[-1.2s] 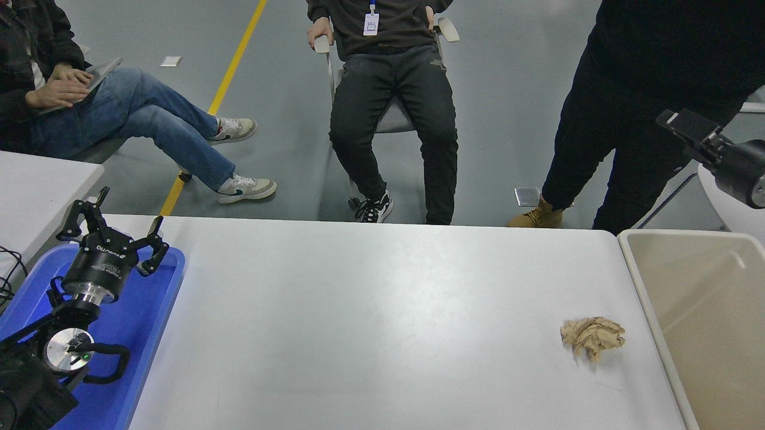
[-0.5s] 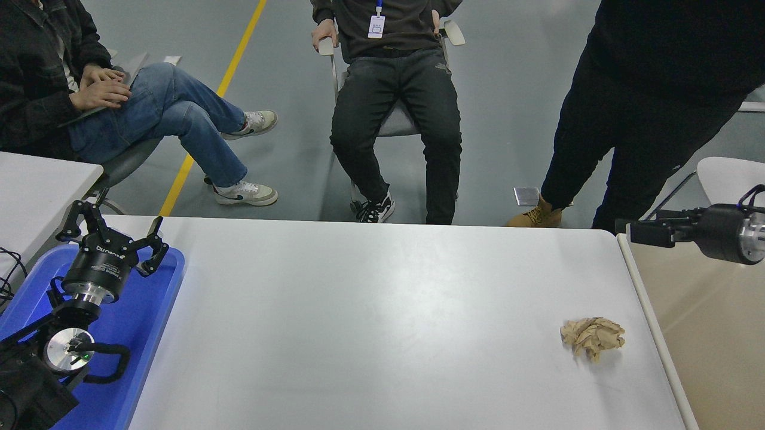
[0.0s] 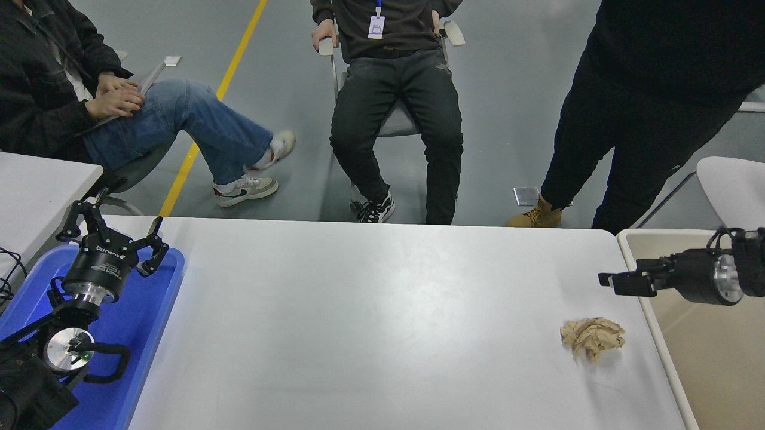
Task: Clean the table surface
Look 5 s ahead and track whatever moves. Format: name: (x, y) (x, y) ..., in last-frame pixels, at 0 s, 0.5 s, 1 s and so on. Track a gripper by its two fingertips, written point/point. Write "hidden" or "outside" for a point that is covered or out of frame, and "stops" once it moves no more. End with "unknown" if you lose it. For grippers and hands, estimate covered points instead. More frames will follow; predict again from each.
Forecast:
crumpled brown paper: (592, 338) (592, 338) (592, 338) (592, 338) (584, 331) (570, 309) (560, 242) (615, 135) (697, 101) (744, 136) hidden
robot's right gripper: (594, 286)/(628, 272) (591, 320)/(624, 306) (580, 342)/(612, 327) (576, 342)/(606, 327) (582, 334)/(582, 334) (572, 306)/(572, 306) (550, 250)/(550, 250) (618, 104)/(618, 104) (708, 90)/(708, 90) outside outside

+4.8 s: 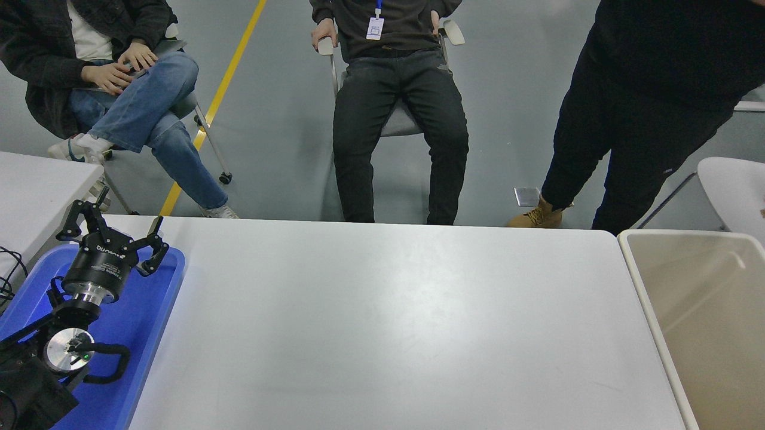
crumpled brown paper: hidden (758, 271) (733, 329) (720, 344) (688, 360) hidden hidden hidden hidden hidden hidden
robot's right gripper: outside outside (740, 334)/(740, 334) (721, 343)/(725, 349) (705, 323)/(736, 365) (703, 311)/(732, 353) (727, 239)/(735, 284) (762, 180)/(751, 227) outside/(730, 126) (730, 56)/(673, 101) (680, 120)/(628, 154)

